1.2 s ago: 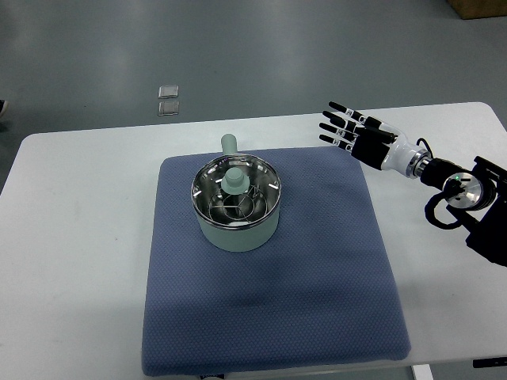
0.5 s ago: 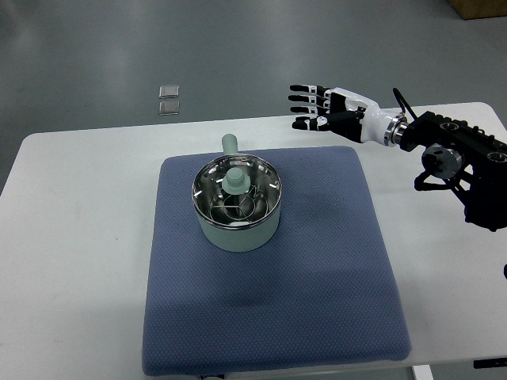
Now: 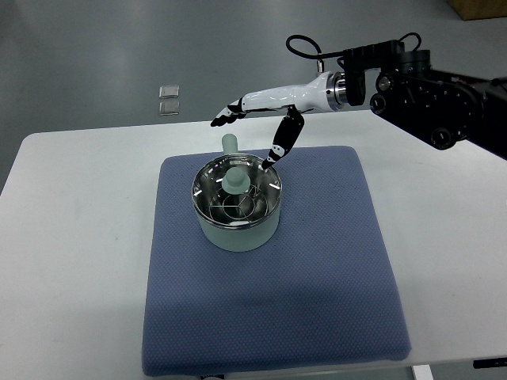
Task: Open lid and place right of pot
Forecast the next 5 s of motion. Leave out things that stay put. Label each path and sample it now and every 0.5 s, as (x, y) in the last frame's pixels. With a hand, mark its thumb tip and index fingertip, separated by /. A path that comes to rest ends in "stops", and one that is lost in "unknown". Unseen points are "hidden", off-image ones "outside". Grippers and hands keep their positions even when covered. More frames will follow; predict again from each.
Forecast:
glass lid with green knob: (236, 188) (236, 188) (236, 190) (235, 191) (235, 192) (235, 193) (234, 186) (232, 174) (301, 162) (331, 189) (330, 206)
white and black robot hand: (264, 167)/(212, 124) (256, 187)/(194, 162) (251, 185)/(204, 169) (247, 183)/(214, 175) (244, 182)/(219, 179) (243, 183)/(219, 180) (243, 175)/(218, 172) (242, 162)/(218, 158) (312, 152)/(290, 145) (341, 175)/(319, 165) (328, 150)/(324, 123)

